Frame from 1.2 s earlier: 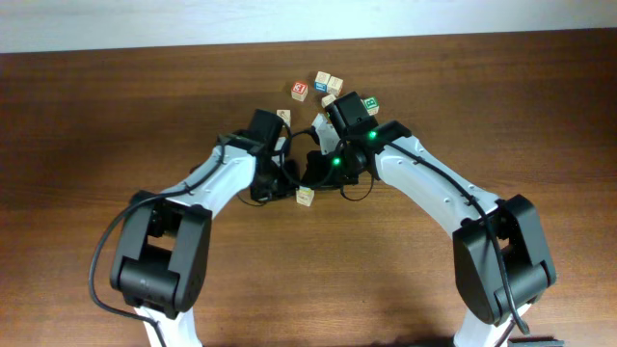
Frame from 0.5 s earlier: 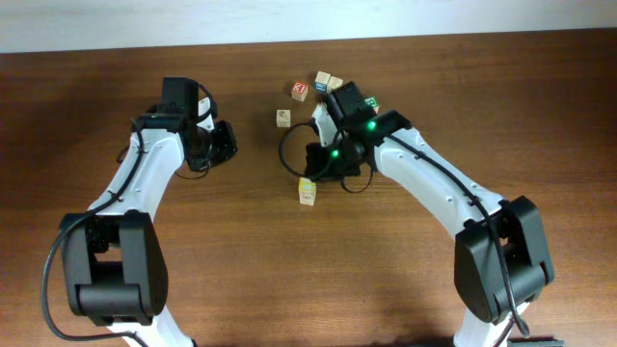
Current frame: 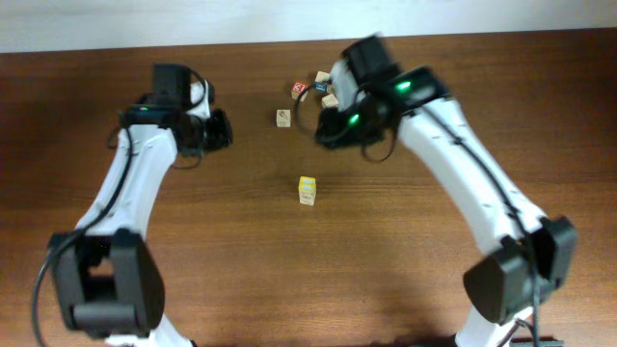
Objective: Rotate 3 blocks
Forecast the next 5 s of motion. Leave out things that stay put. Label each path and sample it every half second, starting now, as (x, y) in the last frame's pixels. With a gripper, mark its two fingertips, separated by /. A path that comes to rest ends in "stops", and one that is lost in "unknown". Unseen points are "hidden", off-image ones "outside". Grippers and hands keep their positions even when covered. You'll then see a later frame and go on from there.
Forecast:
robot's left gripper: (224, 135)/(231, 133) (182, 107)/(229, 101) (181, 107)/(229, 101) (181, 107)/(229, 101) (181, 107)/(229, 101) (181, 107)/(229, 101) (181, 107)/(229, 101) (181, 107)/(229, 101) (168, 104)/(219, 103) (148, 175)/(204, 179) (155, 211)/(209, 216)
robot's right gripper: (321, 138)/(343, 136) (434, 147)/(497, 146) (464, 162)/(533, 162) (468, 135)/(531, 136) (438, 203)/(490, 200) (432, 209)/(481, 206) stops

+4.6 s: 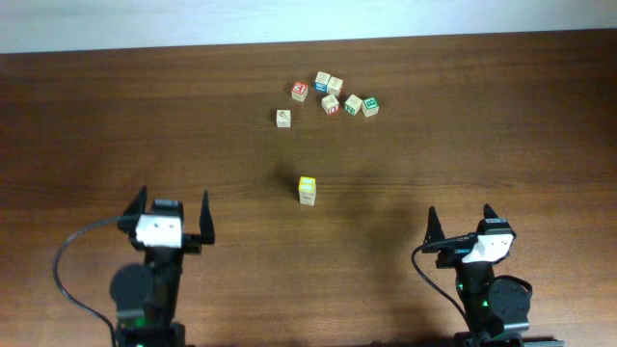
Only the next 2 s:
robot's left gripper: (148, 188)/(204, 192) (157, 216)/(210, 222) stops

